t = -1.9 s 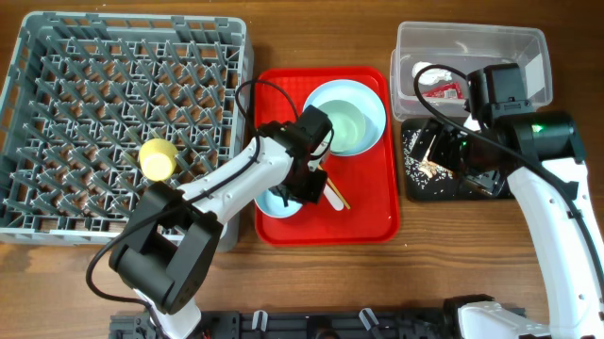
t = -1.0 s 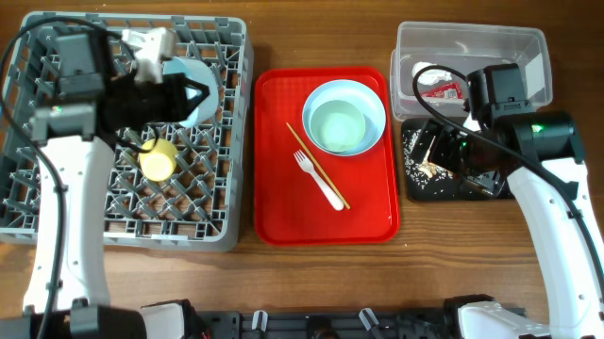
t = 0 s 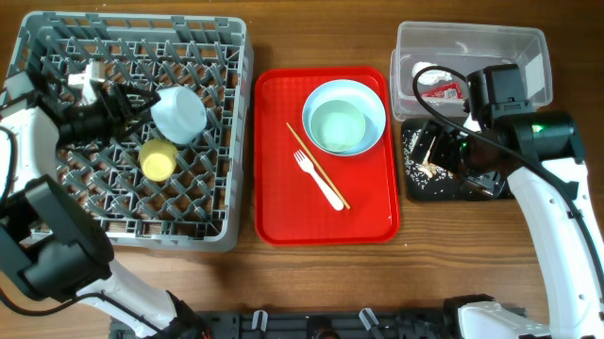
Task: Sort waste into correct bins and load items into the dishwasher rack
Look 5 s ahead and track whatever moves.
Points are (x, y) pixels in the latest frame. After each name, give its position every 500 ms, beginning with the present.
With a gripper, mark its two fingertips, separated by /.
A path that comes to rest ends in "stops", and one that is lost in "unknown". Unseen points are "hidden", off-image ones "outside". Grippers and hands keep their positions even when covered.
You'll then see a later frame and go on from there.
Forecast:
pale green bowl: (338, 126) (338, 126) (338, 126) (338, 126) (338, 126) (338, 124) (332, 122) (248, 54) (203, 39) (210, 45) (197, 50)
robot's left gripper: (152, 114)/(161, 98) (128, 109)/(143, 87) (253, 79)/(301, 81) (311, 77)/(358, 86) (345, 122)/(379, 134) (354, 137)/(359, 139) (351, 132)/(351, 132) (271, 51)/(271, 51) (213, 34)/(213, 34) (218, 43)/(218, 43) (194, 45)/(194, 45)
robot's right gripper: (416, 153)/(464, 175) (416, 153)/(464, 175) (459, 155)/(505, 187) (474, 159)/(520, 193) stops

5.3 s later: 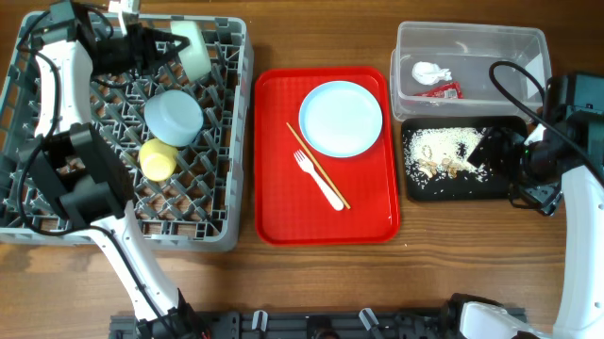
pale green bowl: (192, 51) (194, 51) (197, 51) (180, 58) (181, 70) stops
robot's left gripper: (189, 41)/(189, 41) (199, 38)/(199, 38) (197, 45)/(197, 45) (146, 74)/(157, 59) (100, 97)/(124, 67) (121, 131)/(166, 105) (165, 171)/(214, 147) (271, 169)/(319, 160) (277, 185)/(316, 178) (283, 187)/(323, 181) (283, 193)/(320, 187)

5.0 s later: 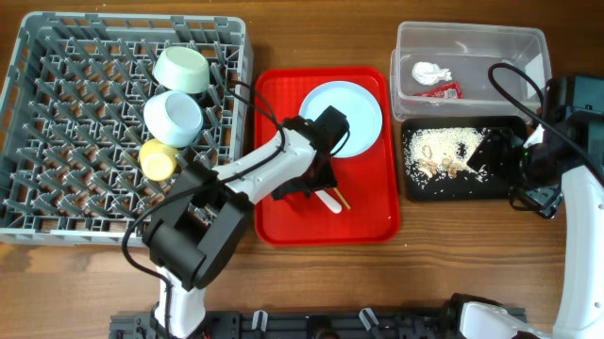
white plastic fork: (314, 186) (300, 199) (261, 165) (222, 132) (230, 137) (231, 138) (231, 138) (231, 138) hidden (231, 138) (231, 138)
wooden chopstick: (318, 166) (318, 166) (318, 166) (318, 166) (318, 166) (318, 166) (313, 169) (306, 173) (268, 125) (223, 108) (220, 122)
robot's left gripper: (283, 193)/(320, 187) (297, 193)/(299, 193) (288, 177)/(289, 177) (217, 114)/(218, 114) (209, 120)/(239, 121) (299, 158)/(328, 154) (305, 186)/(327, 187) (307, 190)/(307, 190) (270, 146)/(270, 146) (213, 121)/(213, 121) (202, 122)/(233, 123)

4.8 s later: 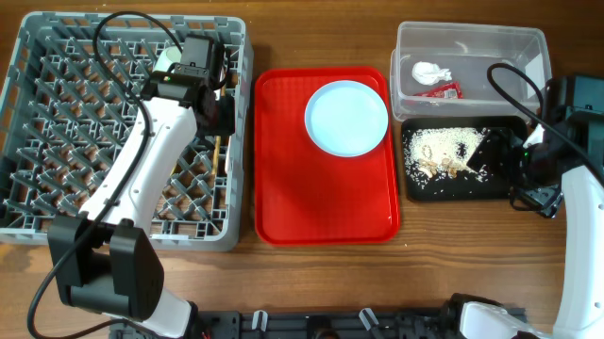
light blue plate: (346, 118) (346, 118) (338, 122) (314, 135) (281, 122) (243, 91) (234, 90) (232, 97) stops
robot's left gripper: (203, 122)/(223, 123) (266, 106)/(302, 114) (342, 145)/(368, 167) (335, 169)/(337, 171) (333, 145)/(333, 145) (260, 84)/(260, 84) (234, 84)/(239, 83) (174, 107)/(216, 94) (146, 167)/(194, 148) (146, 193)/(197, 179) (146, 203)/(197, 191)
robot's right gripper: (472, 166)/(521, 197) (473, 165)/(521, 197) (473, 165)/(521, 197) (473, 165)/(521, 196) (473, 165)/(521, 196) (473, 165)/(521, 197) (473, 165)/(521, 197) (415, 125)/(464, 135) (380, 139)/(428, 145) (430, 168)/(483, 176) (435, 172)/(488, 180)

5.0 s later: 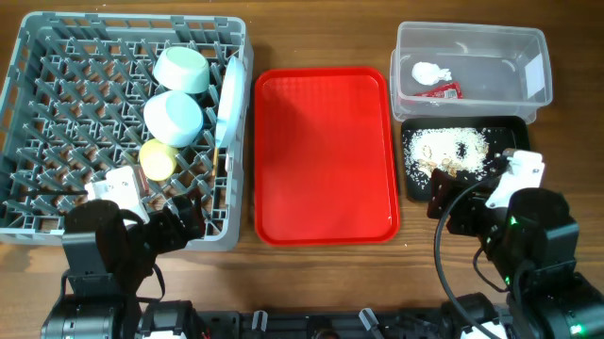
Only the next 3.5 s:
robot's left gripper: (146, 203)/(197, 191) (147, 204)/(198, 191) (147, 204)/(198, 191) (147, 204)/(198, 191) (146, 195)/(196, 185) (171, 174)/(219, 179) (174, 178)/(221, 182) (174, 178)/(221, 183)
robot's right gripper: (435, 172)/(488, 180) (449, 158)/(508, 154) (433, 170)/(484, 169) stops

